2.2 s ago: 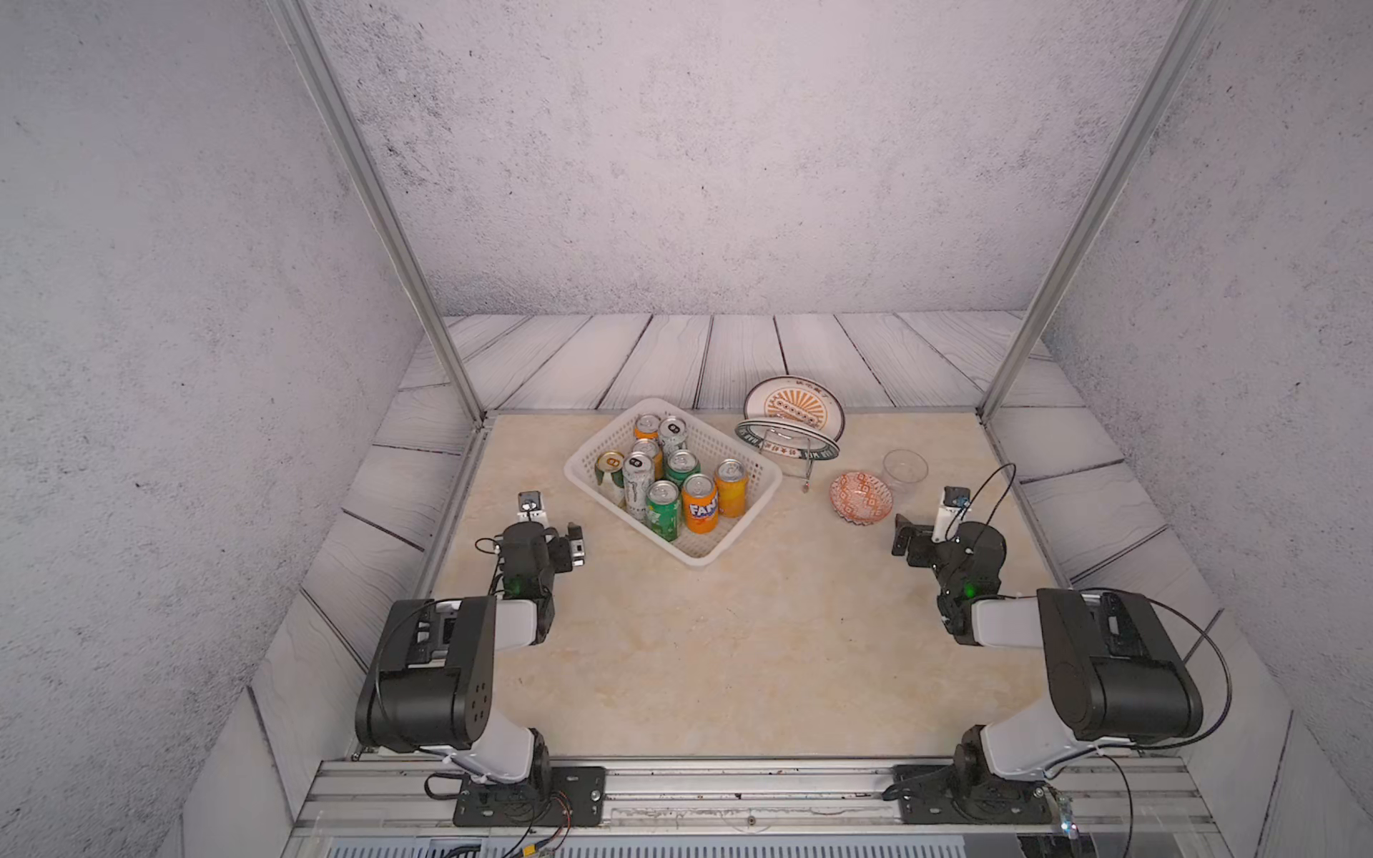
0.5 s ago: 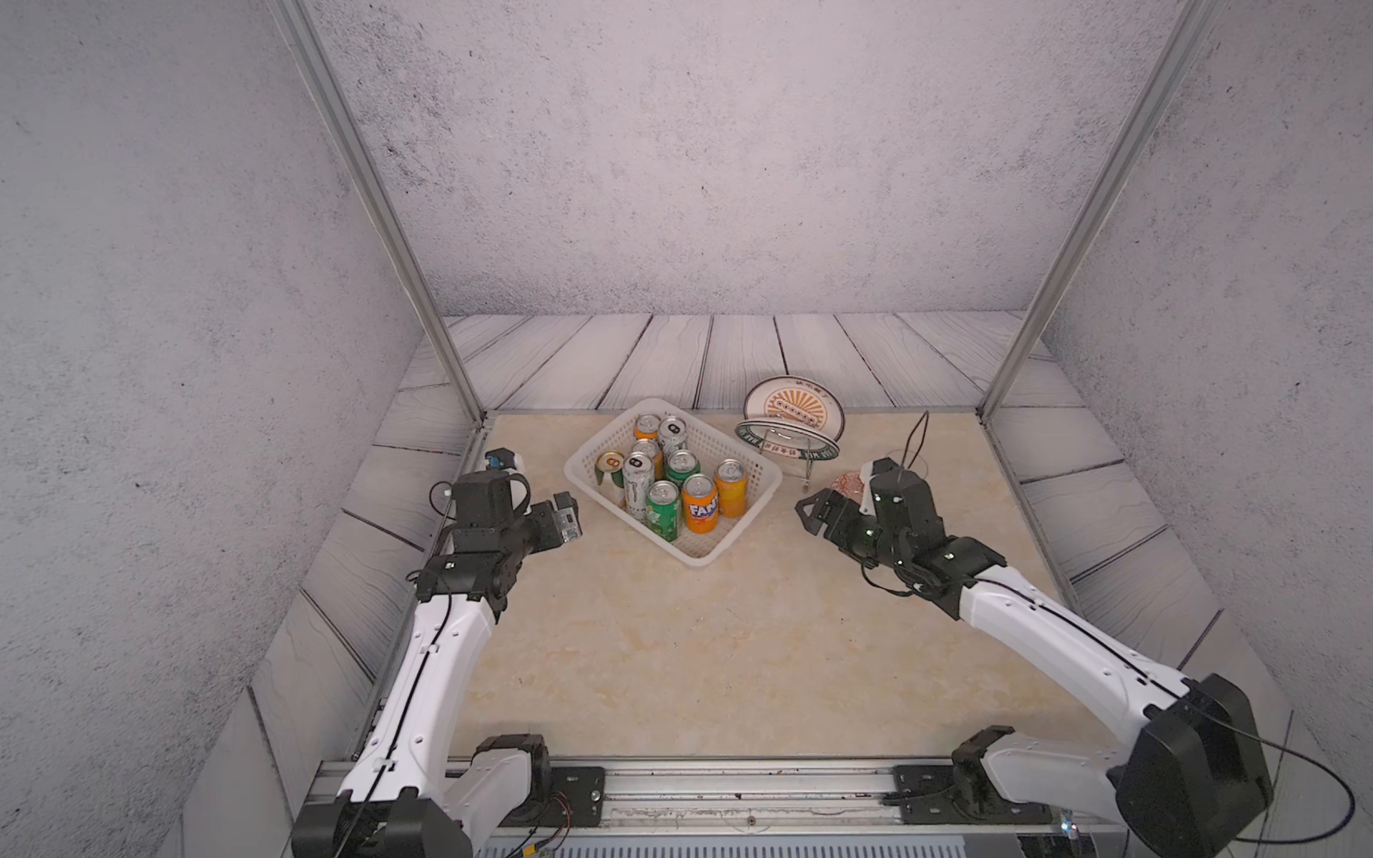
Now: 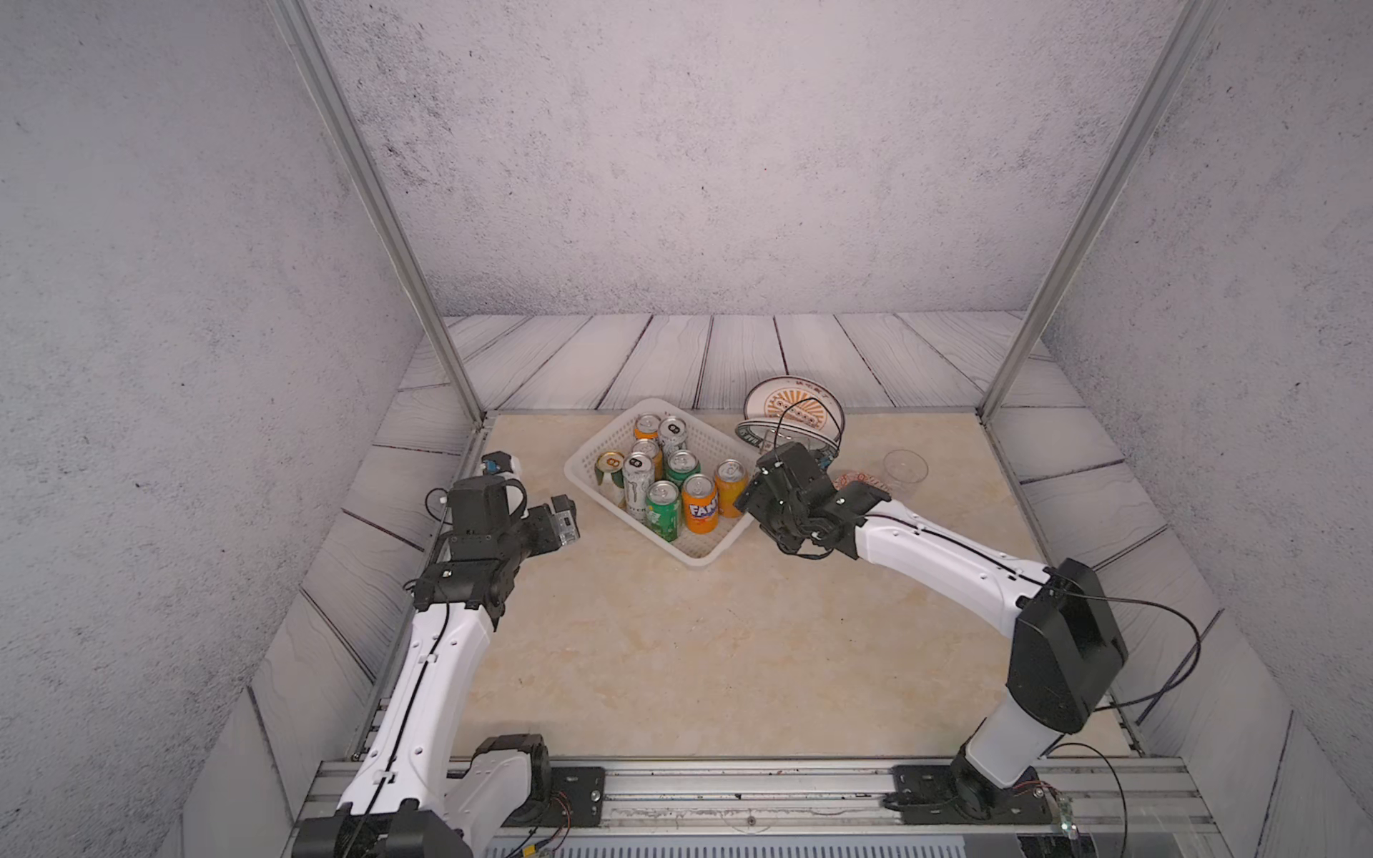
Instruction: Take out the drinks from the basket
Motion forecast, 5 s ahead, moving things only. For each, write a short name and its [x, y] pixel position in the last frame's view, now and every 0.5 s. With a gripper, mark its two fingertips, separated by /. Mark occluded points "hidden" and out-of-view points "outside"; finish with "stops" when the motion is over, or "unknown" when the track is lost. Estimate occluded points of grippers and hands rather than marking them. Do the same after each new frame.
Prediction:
white plastic basket: [674, 480] [674, 480] [674, 480] [674, 480] [677, 487] [688, 504] [710, 528] [730, 540] stops
tall silver can: [674, 440] [674, 440] [674, 440] [674, 440] [675, 445] [680, 462] [695, 490] [708, 505] stops
tall silver can: [637, 480] [637, 480] [637, 480] [637, 480] [644, 488] [657, 511] [685, 545] [708, 564] stops
green and white can with gold top: [611, 476] [611, 476] [611, 476] [611, 476] [615, 484] [626, 508] [649, 546] [670, 567] stops
green Sprite can: [663, 511] [663, 511] [663, 511] [663, 511] [671, 516] [687, 536] [718, 562] [744, 574] stops
green Sprite can: [682, 472] [682, 472] [682, 472] [682, 472] [686, 477] [696, 495] [718, 518] [735, 530] stops
orange Fanta can: [699, 504] [699, 504] [699, 504] [699, 504] [707, 507] [723, 521] [750, 541] [770, 549] stops
yellow-orange can: [732, 487] [732, 487] [732, 487] [732, 487] [737, 488] [750, 498] [771, 512] [785, 516] stops
orange Fanta can: [648, 435] [648, 435] [648, 435] [648, 435] [648, 442] [652, 460] [663, 492] [673, 513] stops
yellow-orange can: [648, 461] [648, 461] [648, 461] [648, 461] [650, 468] [659, 489] [677, 522] [692, 541] stops
robot's left gripper: [517, 520]/[572, 506] [516, 520]/[571, 505] [517, 521]/[571, 506] [516, 521]/[571, 506] [516, 521]/[570, 506] [516, 521]/[570, 506] [518, 520]/[572, 505] [526, 519]/[579, 505] [547, 513]/[597, 503] [611, 491]/[664, 500] [680, 481]/[729, 502]
robot's right gripper: [741, 496]/[773, 526] [722, 517]/[748, 538] [722, 531]/[737, 543] [724, 533]/[732, 540] [734, 532]/[741, 538] [755, 547]/[763, 551] [798, 564]/[807, 567] [829, 561]/[838, 562] [829, 563]/[851, 563] [858, 558]/[916, 557] [882, 586]/[943, 587]

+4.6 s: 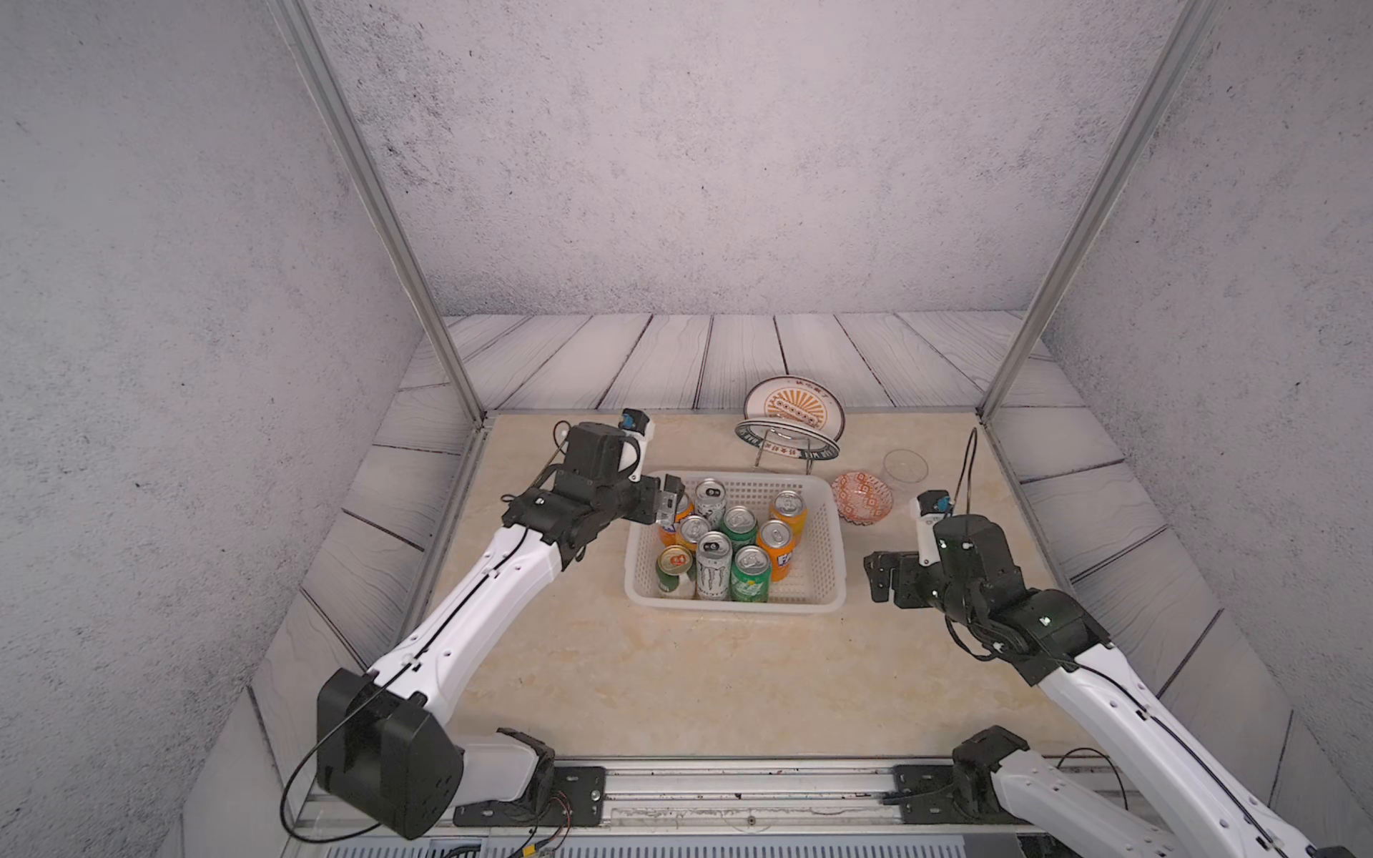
tall silver can: [710, 506] [710, 506] [710, 506] [710, 506] [708, 500] [691, 488] [650, 487] [610, 572] [608, 618] [626, 626] [633, 626]
robot's left gripper: [629, 478]/[682, 491] [683, 480]/[731, 501] [692, 485]/[733, 506] [702, 489]/[730, 504] [698, 482]/[727, 497] [683, 463]/[715, 479] [631, 457]/[668, 475] [573, 531]/[613, 547] [582, 601]/[620, 611] [605, 603]/[642, 612] [614, 606]/[650, 615]
robot's right gripper: [866, 562]/[925, 561] [883, 587]/[944, 589] stops

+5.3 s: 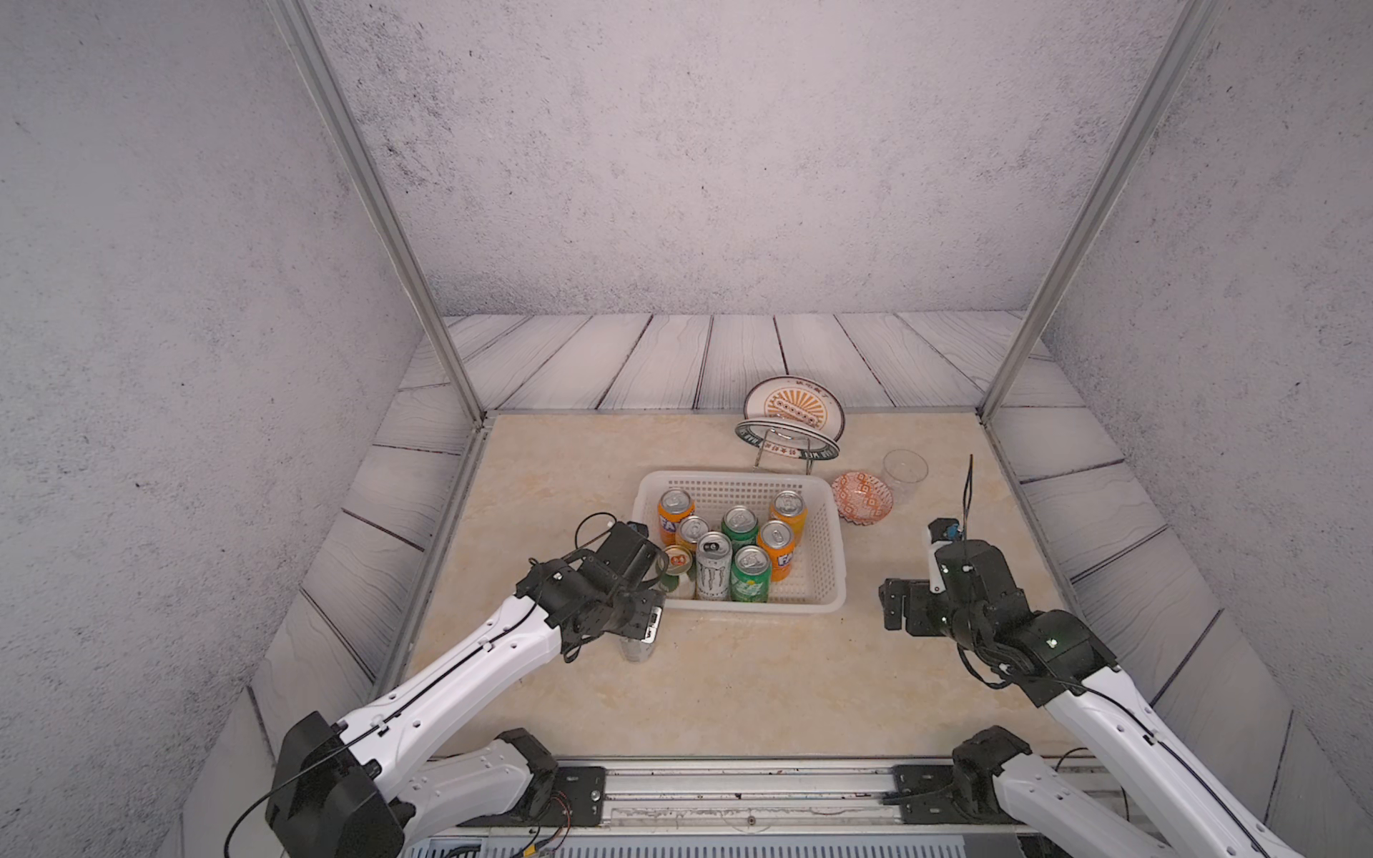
tall silver can: [714, 566] [714, 566] [714, 566] [714, 566] [714, 566] [714, 566] [713, 553] [714, 550] [711, 574] [692, 596] [684, 614]
robot's left gripper: [610, 603]/[654, 614] [604, 567]/[662, 584] [661, 536]/[714, 560] [693, 536]/[740, 562] [700, 548]/[737, 569] [702, 550]/[733, 568] [699, 535]/[731, 553] [701, 513]/[736, 536] [697, 536]/[732, 563] [674, 569]/[710, 595] [672, 593]/[706, 617]

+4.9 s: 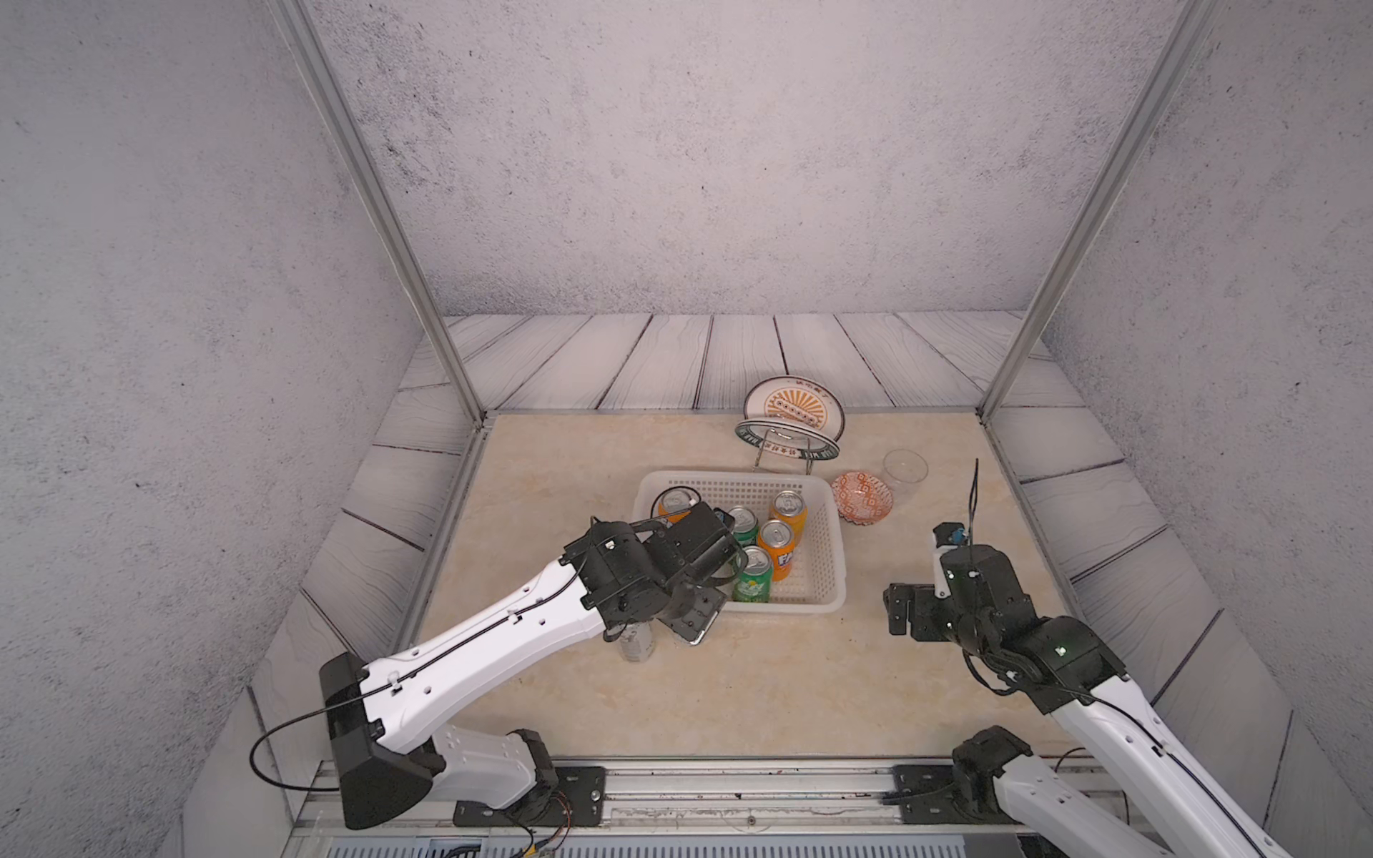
robot's left gripper: [672, 587]/[707, 612] [668, 600]/[702, 623] [669, 607]/[702, 628] [673, 611]/[706, 632] [671, 604]/[708, 626] [665, 588]/[711, 615] [663, 544]/[722, 577] [652, 533]/[708, 563] [653, 538]/[706, 564] [654, 553]/[704, 578] [656, 568]/[697, 588]

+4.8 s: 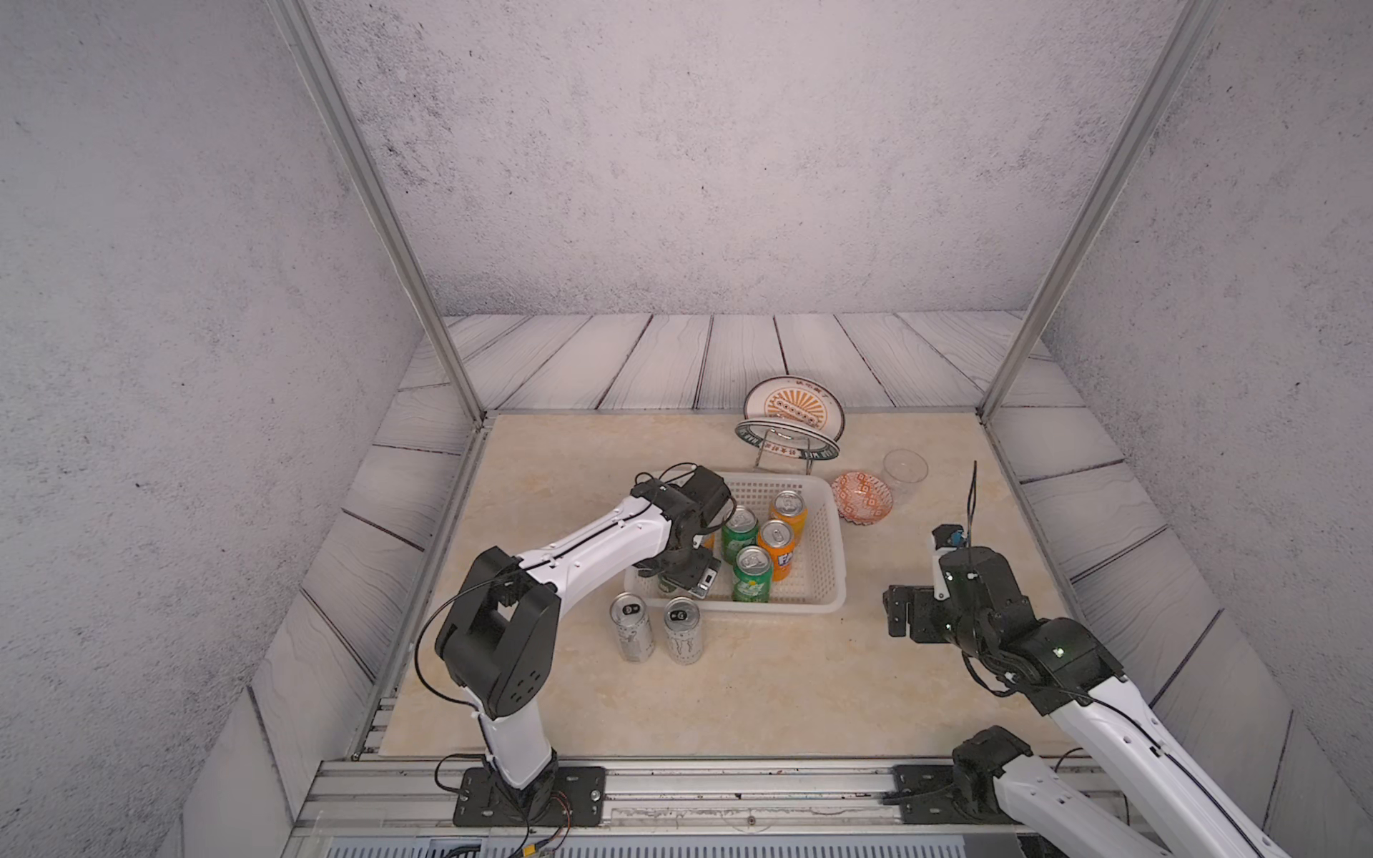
green and white can with gold top: [676, 571] [678, 571] [676, 567] [680, 561] [690, 555] [716, 565] [740, 583] [749, 615] [748, 632] [744, 638] [743, 642]
robot's left gripper: [654, 565]/[698, 587] [659, 568]/[695, 586] [656, 569]/[692, 586] [653, 554]/[691, 572] [669, 540]/[708, 561] [702, 539]/[741, 566] [721, 555]/[759, 586] [731, 593]/[769, 626] [730, 610]/[767, 641] [726, 619]/[762, 649] [727, 624]/[762, 653]

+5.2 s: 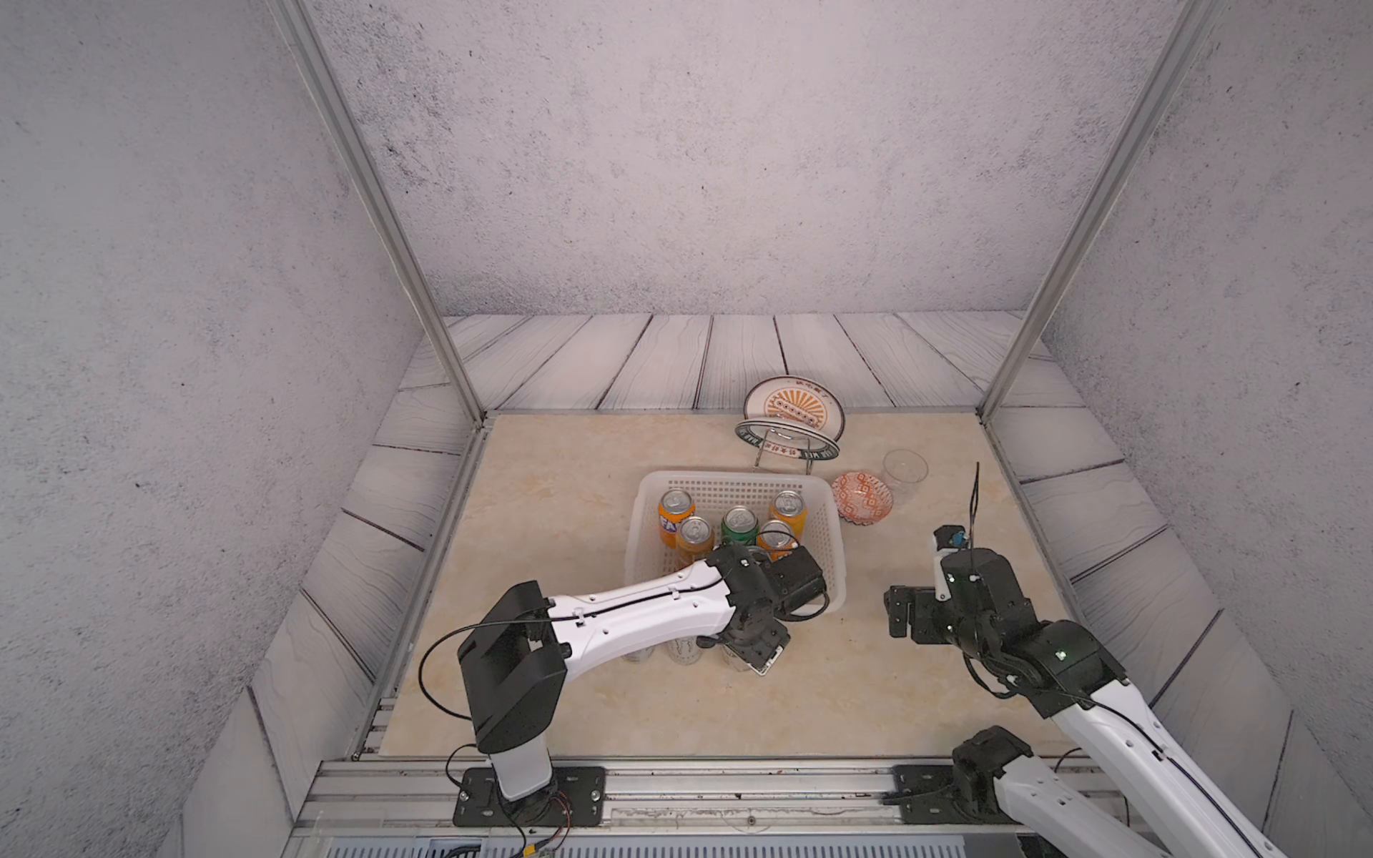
robot's left gripper: [726, 625]/[762, 655] [727, 631]/[762, 659] [728, 631]/[763, 660] [728, 631]/[765, 662] [729, 620]/[769, 653] [731, 592]/[779, 630] [721, 554]/[774, 593] [647, 498]/[704, 525] [553, 483]/[616, 494] [526, 503]/[587, 498] [526, 506]/[583, 495]
robot's right gripper: [886, 598]/[949, 599] [886, 598]/[949, 599] [886, 598]/[949, 599] [886, 598]/[949, 600] [886, 598]/[949, 600] [886, 599]/[948, 600] [886, 599]/[948, 600] [886, 599]/[948, 600] [867, 587]/[927, 582] [802, 558]/[858, 547] [742, 573]/[796, 554]

